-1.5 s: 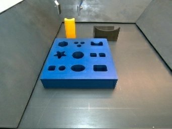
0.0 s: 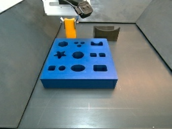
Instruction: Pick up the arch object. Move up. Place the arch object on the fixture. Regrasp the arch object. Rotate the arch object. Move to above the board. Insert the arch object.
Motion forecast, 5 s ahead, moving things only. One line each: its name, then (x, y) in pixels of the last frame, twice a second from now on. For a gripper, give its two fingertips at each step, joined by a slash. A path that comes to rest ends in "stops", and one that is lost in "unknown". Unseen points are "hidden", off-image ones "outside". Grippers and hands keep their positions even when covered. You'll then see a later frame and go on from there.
yellow arch block: (70, 29) (69, 24) (67, 17) (65, 8) (63, 2) hidden hidden hidden hidden (99, 1) (99, 10)
gripper: (76, 29)/(66, 29) (73, 25)/(66, 25) (71, 17)/(64, 17) (70, 8)/(61, 8) outside outside outside outside outside outside (106, 9)/(95, 8)

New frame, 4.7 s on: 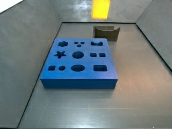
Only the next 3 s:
yellow arch block: (101, 2) (98, 16) (98, 23) (99, 27) (102, 31) (98, 31) (101, 35)
gripper: outside (104, 16)/(93, 16) (103, 25)/(93, 25) (105, 30)/(95, 30) (108, 32)/(98, 32) (104, 33)/(94, 32) (106, 39)/(96, 39)

